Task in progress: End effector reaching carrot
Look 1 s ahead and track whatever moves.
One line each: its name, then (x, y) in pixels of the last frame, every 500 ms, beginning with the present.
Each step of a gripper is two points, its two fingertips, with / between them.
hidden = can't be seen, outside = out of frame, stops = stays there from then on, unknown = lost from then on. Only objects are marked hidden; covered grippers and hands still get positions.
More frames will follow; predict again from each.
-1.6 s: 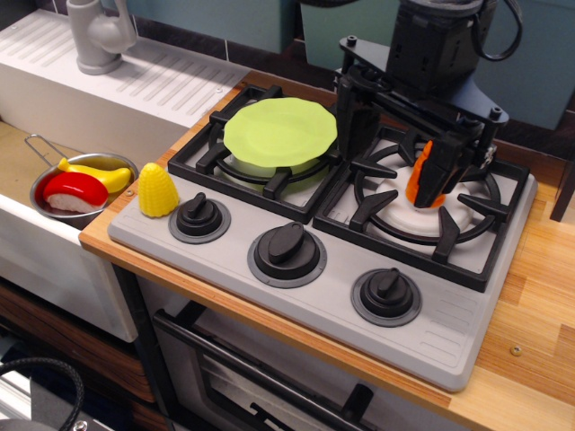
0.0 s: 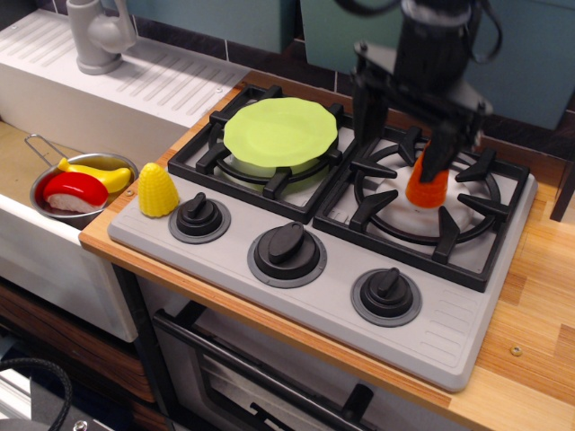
black robot gripper: (365, 142)/(426, 180) (386, 166)/(447, 204) (395, 176)/(455, 215)

